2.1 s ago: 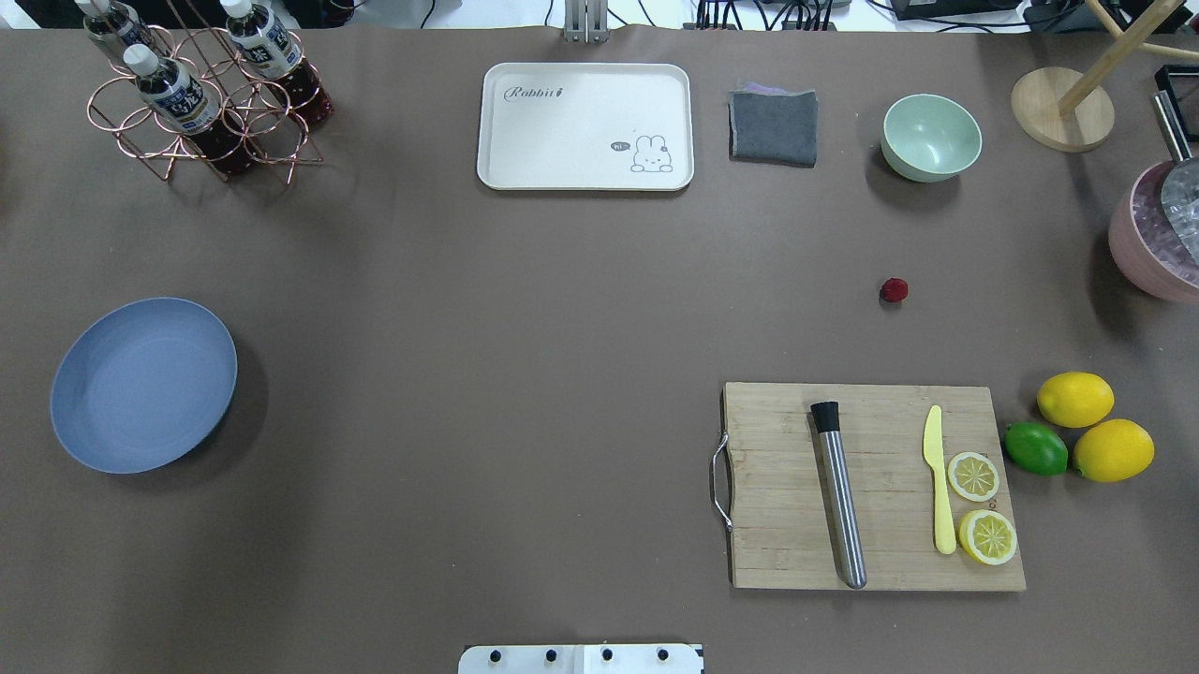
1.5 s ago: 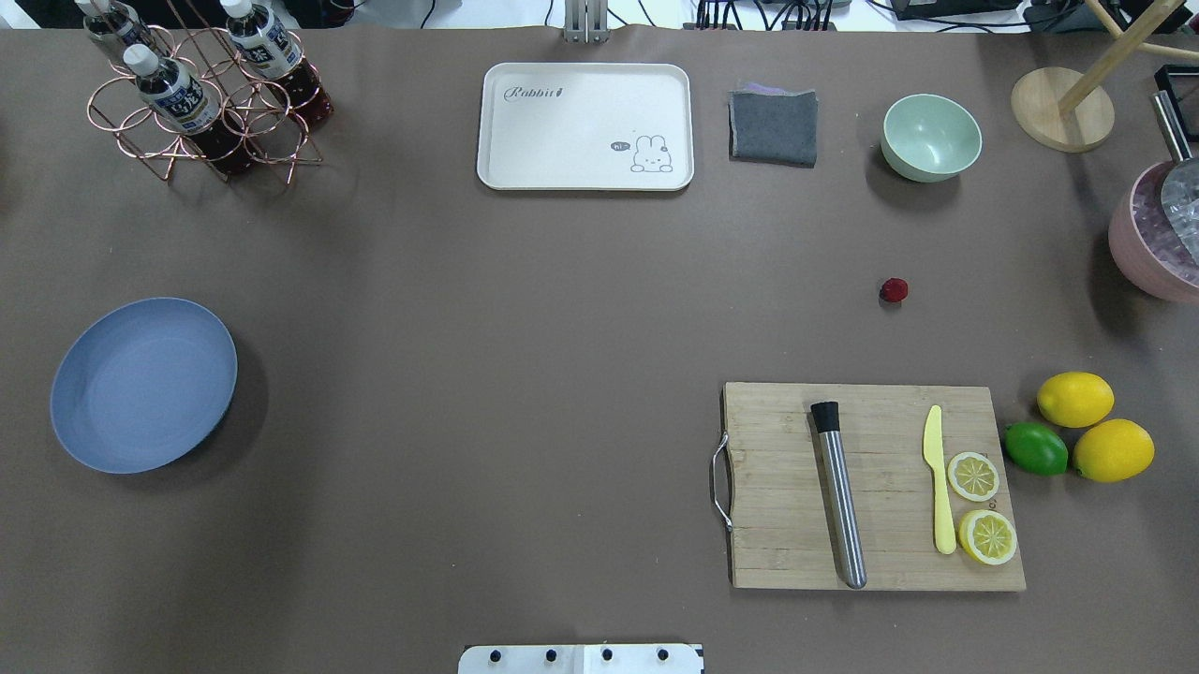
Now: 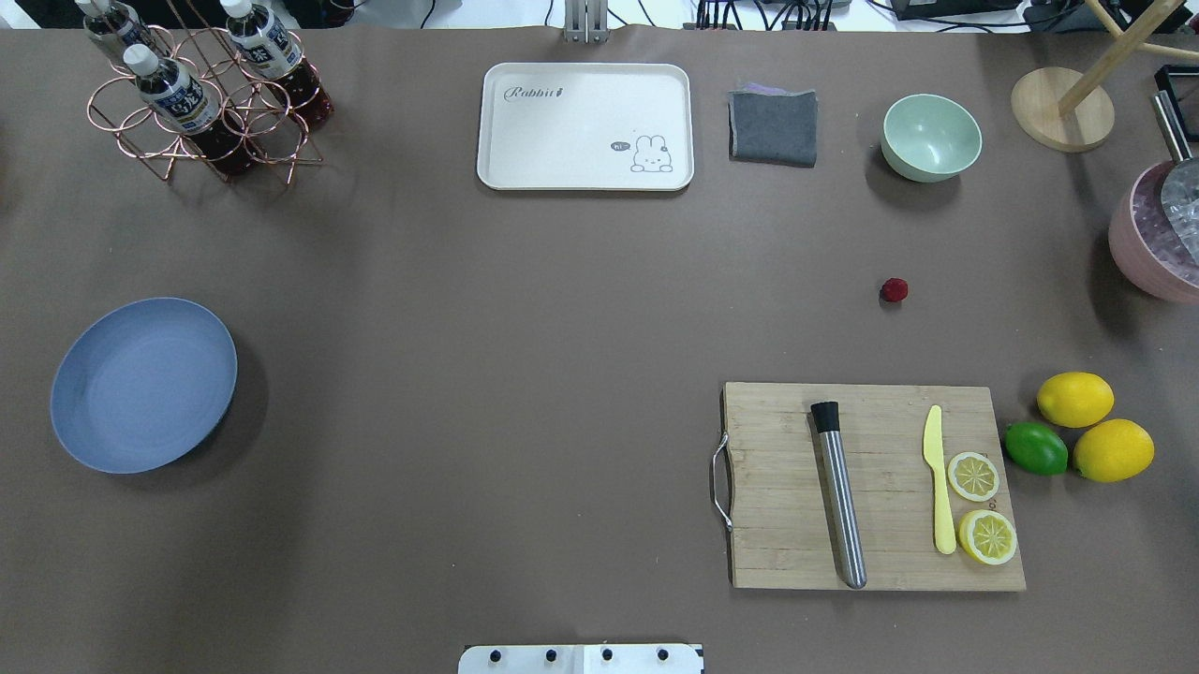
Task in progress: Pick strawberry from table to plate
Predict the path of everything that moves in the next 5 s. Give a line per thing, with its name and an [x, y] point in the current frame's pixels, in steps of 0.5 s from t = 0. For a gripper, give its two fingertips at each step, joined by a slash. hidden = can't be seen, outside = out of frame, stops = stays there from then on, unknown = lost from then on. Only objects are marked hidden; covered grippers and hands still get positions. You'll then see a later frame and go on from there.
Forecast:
blue plate: [144, 386] [144, 386] [144, 386] [144, 386] [144, 386] [144, 386] [144, 386] [144, 386] [144, 386] [191, 361] [307, 330]
robot's left gripper: outside outside outside outside outside outside [16, 338]/[66, 347] [47, 354]/[92, 362] [68, 361]/[86, 364] [106, 362]/[108, 362] [246, 348]/[248, 347]
robot's right gripper: outside outside outside outside outside outside outside outside outside outside [1052, 259]/[1113, 241]

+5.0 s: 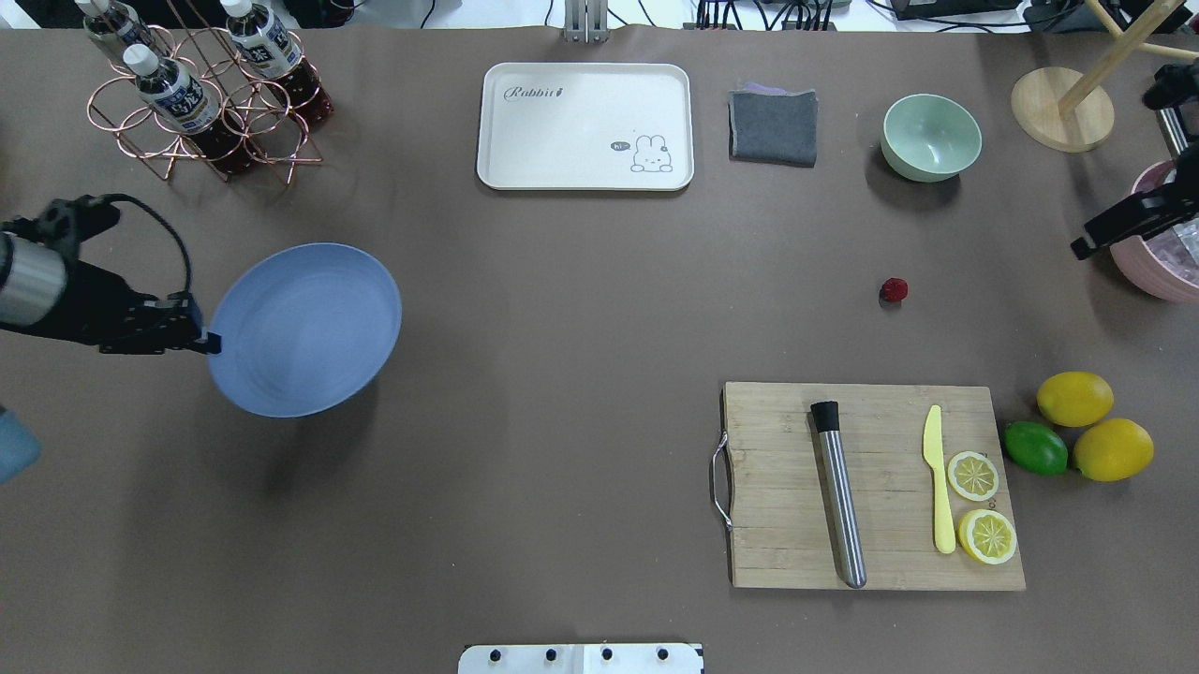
blue plate: [303, 330] [496, 351] [577, 389] [589, 404] [588, 412] stops
red strawberry: [896, 290] [896, 290] [896, 290] [896, 290] [887, 285] [865, 273] [773, 295] [624, 388] hidden [586, 438] [586, 438]
robot's left gripper: [242, 347]/[244, 347] [412, 373]/[414, 373] [493, 420]/[495, 419] [500, 430]/[503, 429] [489, 438]/[519, 424] [457, 427]/[511, 403] [316, 370]/[373, 357] [192, 332]/[250, 330] [167, 327]/[226, 325] [164, 327]/[226, 325] [105, 319]/[168, 315]
robot's right gripper: [1056, 258]/[1117, 240] [925, 281]/[985, 265] [878, 290]/[936, 272] [868, 298]/[923, 280] [874, 302]/[911, 289] [850, 281]/[871, 276] [724, 309]/[746, 307] [605, 399]/[630, 398] [584, 444]/[609, 443] [567, 428]/[625, 426] [693, 311]/[771, 310]

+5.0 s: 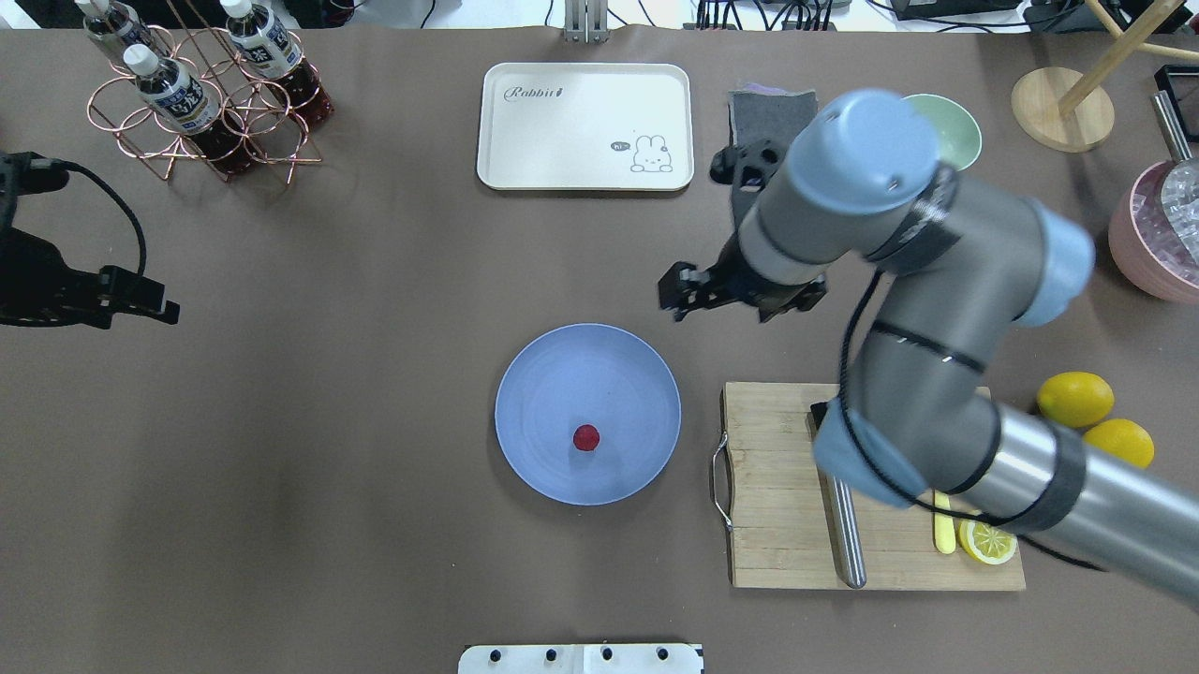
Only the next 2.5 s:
robot's left gripper: [108, 319]/[171, 315] outside outside outside stops
robot's right gripper: [687, 313]/[766, 313] [1046, 230]/[1121, 209] outside outside stops

